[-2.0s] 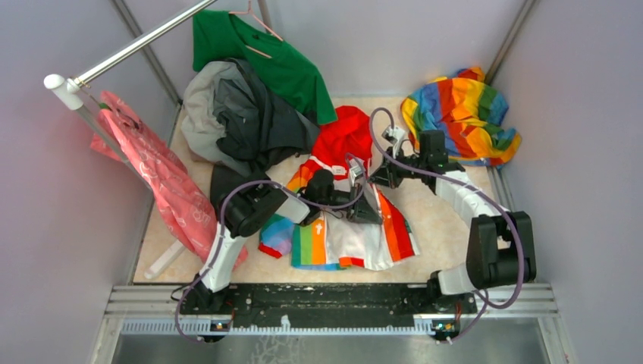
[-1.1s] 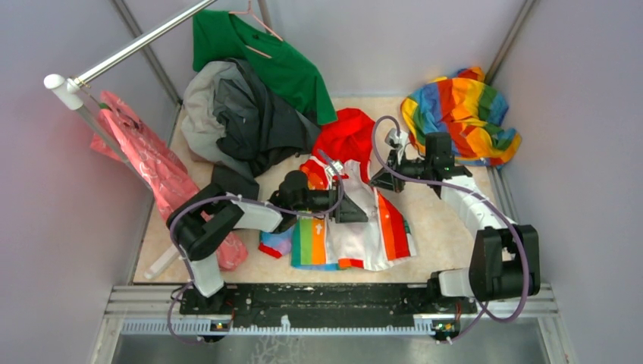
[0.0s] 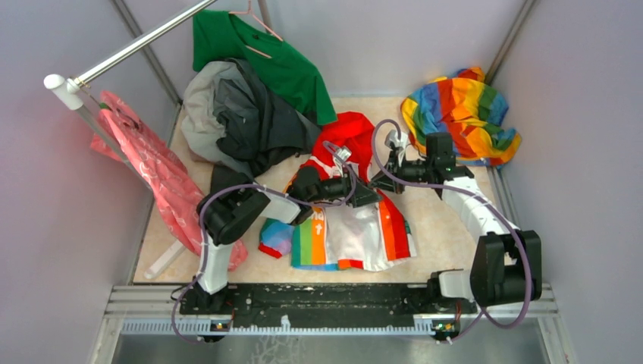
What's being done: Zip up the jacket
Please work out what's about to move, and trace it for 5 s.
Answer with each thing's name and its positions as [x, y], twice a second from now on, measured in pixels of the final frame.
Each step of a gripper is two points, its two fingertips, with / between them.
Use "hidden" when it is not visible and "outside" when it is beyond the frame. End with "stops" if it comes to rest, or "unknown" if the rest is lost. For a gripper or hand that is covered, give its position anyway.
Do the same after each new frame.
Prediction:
robot's left gripper: [381, 193]/[383, 197] [384, 196]/[384, 196] [390, 176]/[390, 176] [390, 155]/[390, 155] stops
robot's right gripper: [368, 183]/[368, 182] [370, 180]/[373, 174] [386, 192]/[389, 174] [378, 209]/[382, 195] [379, 190]/[385, 184] [378, 177]/[385, 175] [380, 172]/[386, 171] [379, 170]/[383, 170] [379, 172]/[379, 172] [384, 176]/[384, 176] [382, 181]/[382, 181]

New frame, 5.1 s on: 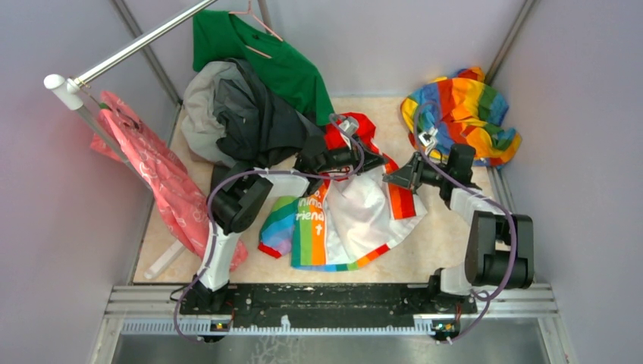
robot's left gripper: [388, 159]/[388, 159] [387, 162]/[387, 162] [383, 162]/[383, 162] [381, 161]/[381, 161] [389, 165]/[389, 165] [385, 163]/[385, 163] [380, 162]/[380, 162] [377, 151]/[377, 151] [380, 152]/[380, 152] [388, 155]/[388, 155] [389, 156]/[389, 156]
robot's right gripper: [384, 177]/[384, 177] [392, 183]/[392, 183] [383, 186]/[384, 186] [382, 184]/[382, 183] [375, 175]/[375, 175] [385, 176]/[385, 176] [387, 180]/[387, 180] [370, 189]/[370, 189] [371, 193]/[377, 184] [372, 180]/[379, 168] [376, 171]/[377, 170]

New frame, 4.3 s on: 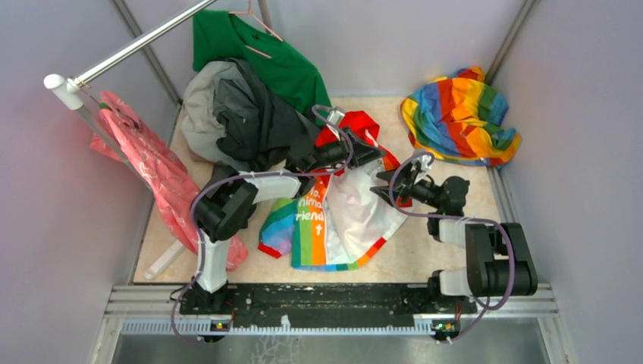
robot's left gripper: [386, 152]/[386, 152] [389, 156]/[389, 156] [387, 157]/[387, 157] [380, 154]/[380, 154] [378, 157]/[378, 157] [380, 163]/[380, 163] [376, 166]/[376, 166] [377, 164]/[377, 164] stops
robot's right gripper: [371, 185]/[377, 173] [375, 174]/[378, 168] [375, 169]/[375, 169] [379, 169]/[379, 169] [374, 176]/[374, 176] [370, 182]/[370, 182] [380, 179]/[380, 179] [372, 182]/[372, 182] [379, 177]/[380, 177] [377, 175]/[377, 175] [386, 175]/[386, 175]

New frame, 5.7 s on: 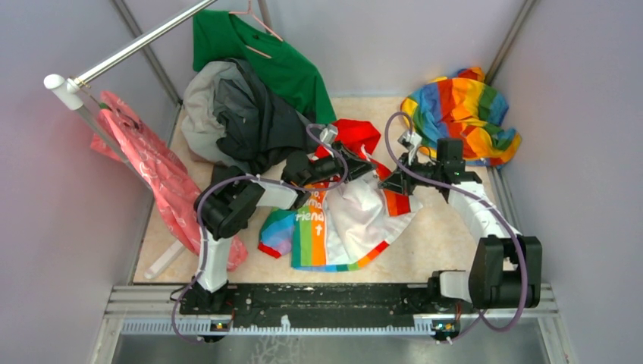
robot's left gripper: [375, 163]/[376, 163] [374, 165]/[374, 165] [377, 170]/[377, 170] [376, 171]/[376, 171] [374, 170]/[374, 170] [374, 166]/[374, 166] [366, 166]/[366, 166] [371, 164]/[371, 164] [365, 159]/[365, 159] [357, 149]/[357, 149] [371, 152]/[371, 152]
robot's right gripper: [379, 184]/[379, 184] [378, 186]/[379, 186] [377, 184]/[378, 184] [385, 187]/[385, 187] [387, 188]/[387, 188] [367, 190]/[367, 189] [370, 193]/[370, 193] [368, 189]/[368, 189] [375, 185]/[375, 185] [377, 184]/[377, 184] [373, 185]/[377, 180]

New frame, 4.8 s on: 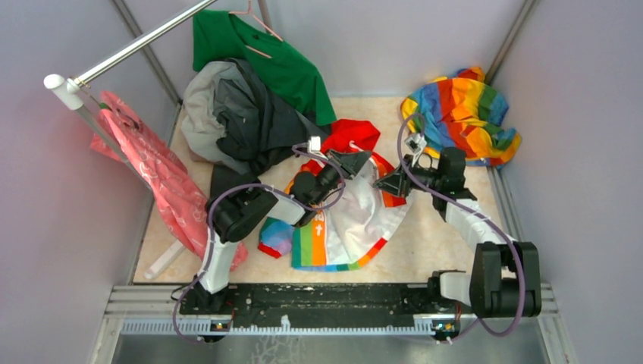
robot's left gripper: [369, 150]/[369, 150] [374, 157]/[374, 157] [371, 174]/[371, 174] [372, 177]/[372, 178] [355, 186]/[356, 196] [358, 195]/[359, 203] [365, 193]/[365, 197] [366, 196]/[366, 198] [370, 193]/[370, 196] [372, 194]/[372, 194] [371, 200]/[371, 200]
robot's right gripper: [374, 183]/[375, 182] [383, 183]/[386, 174] [373, 187]/[379, 166] [372, 185]/[373, 184] stops

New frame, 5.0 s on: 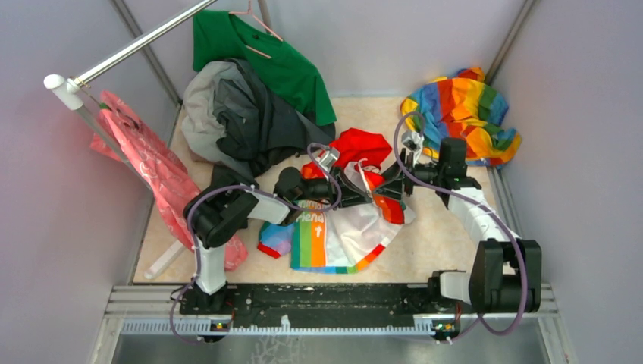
robot's left gripper: [371, 200]/[371, 200] [375, 209]/[375, 209] [376, 211]/[376, 211] [375, 213]/[375, 213] [375, 213]/[375, 213] [374, 209]/[374, 209] [364, 205]/[364, 205] [367, 207]/[367, 207] [359, 209]/[359, 209] [369, 220]/[369, 220] [367, 218]/[367, 218]
robot's right gripper: [372, 189]/[374, 180] [371, 190]/[378, 176] [366, 185]/[374, 166] [361, 196]/[367, 183] [357, 186]/[357, 186] [358, 176]/[358, 176] [363, 173]/[363, 172] [358, 178]/[358, 178] [361, 179]/[362, 178] [357, 188]/[357, 188] [353, 188]/[354, 188]

